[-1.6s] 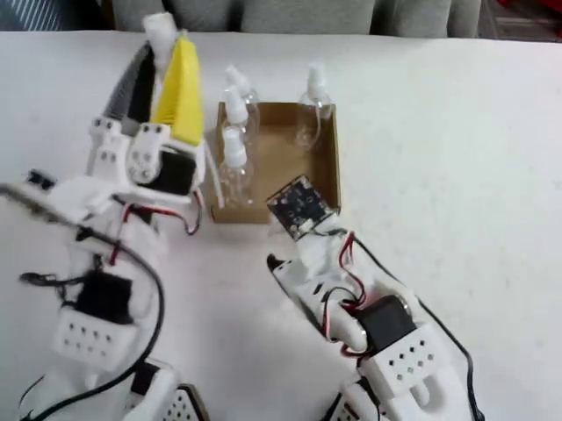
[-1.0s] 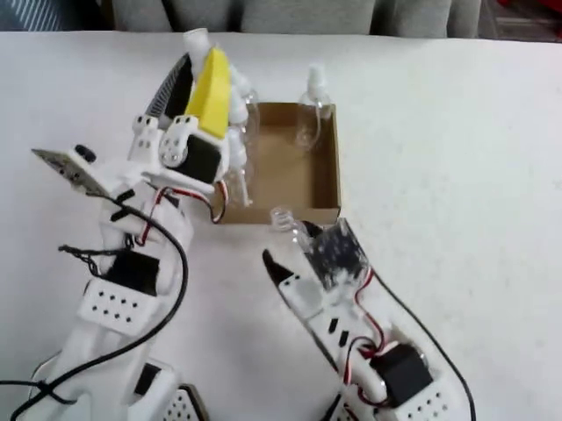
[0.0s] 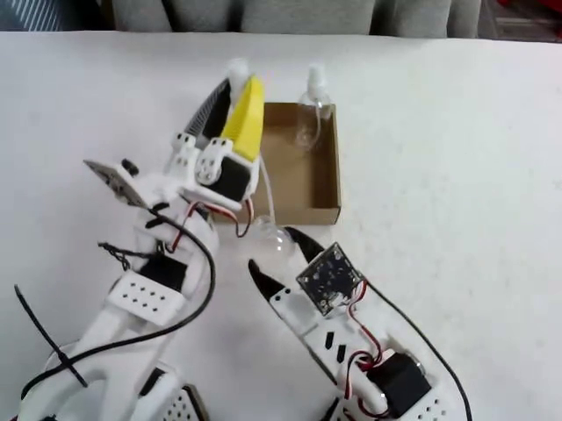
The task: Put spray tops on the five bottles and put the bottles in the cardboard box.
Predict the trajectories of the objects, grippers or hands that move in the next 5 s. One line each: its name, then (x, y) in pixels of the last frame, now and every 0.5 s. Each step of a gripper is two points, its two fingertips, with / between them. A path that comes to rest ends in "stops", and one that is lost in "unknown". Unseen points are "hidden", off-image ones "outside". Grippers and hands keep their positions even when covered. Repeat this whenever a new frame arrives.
white spray top with tube: (249, 127) (239, 127) (234, 130) (258, 158) (275, 188) (281, 207) (283, 222) (285, 226) (290, 224) (296, 221) (300, 218)
clear plastic bottle: (277, 251) (277, 251) (277, 251) (282, 249) (287, 247) (290, 247) (294, 246) (296, 244) (299, 243) (302, 243) (306, 241)
left gripper: (228, 78)/(255, 75) (217, 80)/(243, 78) (211, 85)/(239, 83) (240, 114)/(267, 114) (263, 147)/(290, 152) (271, 170)/(298, 178) (274, 189)/(302, 198) (277, 193)/(306, 203) (275, 192)/(315, 210) (272, 189)/(324, 217) (270, 192)/(323, 220)
right gripper: (251, 260)/(286, 227) (251, 260)/(286, 227) (251, 260)/(286, 227) (255, 256)/(292, 225) (259, 253)/(296, 222) (262, 253)/(300, 222) (268, 253)/(306, 223) (271, 252)/(309, 221) (274, 250)/(314, 220) (278, 248)/(320, 219) (281, 245)/(326, 218)

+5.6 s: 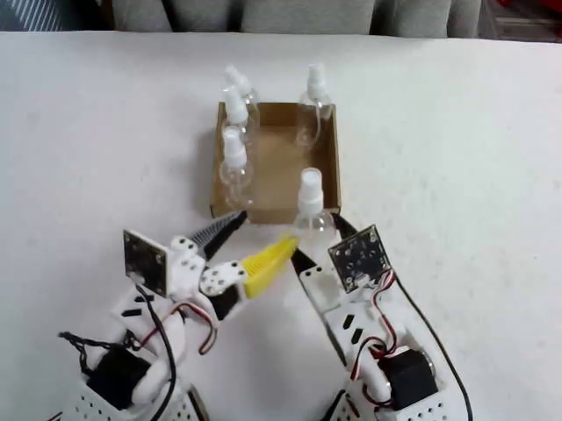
white spray top with tube: (310, 212) (312, 207) (314, 180) (301, 180) (311, 191) (320, 201) (325, 186) (328, 165) (323, 146) (319, 129) (318, 127)
clear plastic bottle: (313, 239) (314, 234) (306, 203) (284, 210) (292, 207) (300, 204) (306, 190) (312, 173) (312, 158) (312, 146) (312, 146)
left gripper: (246, 212)/(297, 237) (199, 231)/(208, 230) (228, 245)/(239, 244) (291, 283)/(298, 291) (286, 281)/(293, 287) (282, 279)/(287, 283) (222, 261)/(229, 263) (149, 240)/(157, 239) (153, 247)/(161, 246) stops
right gripper: (289, 239)/(334, 213) (291, 230)/(336, 209) (285, 188)/(336, 174) (265, 195)/(317, 182) (277, 197)/(329, 190) (288, 199)/(342, 197) (294, 182)/(347, 181) (298, 161)/(350, 160) (301, 146)/(343, 143) (298, 134)/(337, 132) (295, 137)/(335, 132)

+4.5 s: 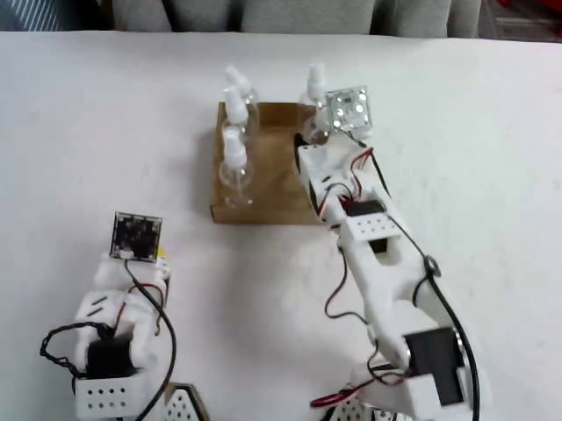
right gripper: (298, 134)/(337, 132) (295, 137)/(335, 132) (293, 138)/(334, 132) (298, 136)/(335, 132) (298, 139)/(335, 131) (298, 139)/(335, 131) (298, 141)/(348, 131) (299, 144)/(365, 132) (299, 147)/(382, 132) (292, 144)/(379, 137) (309, 160)/(402, 158)

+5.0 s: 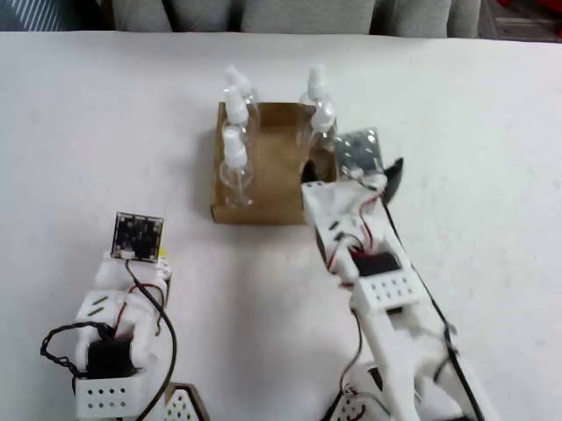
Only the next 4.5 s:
left gripper: (154, 248)/(162, 247) (154, 248)/(162, 247) (154, 249)/(162, 248) (153, 259)/(161, 258) (153, 267)/(161, 266) (153, 268)/(161, 268) (158, 274)/(166, 274) (160, 287)/(168, 287) stops
right gripper: (309, 160)/(402, 158) (340, 203)/(386, 202) (358, 244)/(373, 244) (360, 279)/(373, 279) (362, 289)/(373, 289) stops

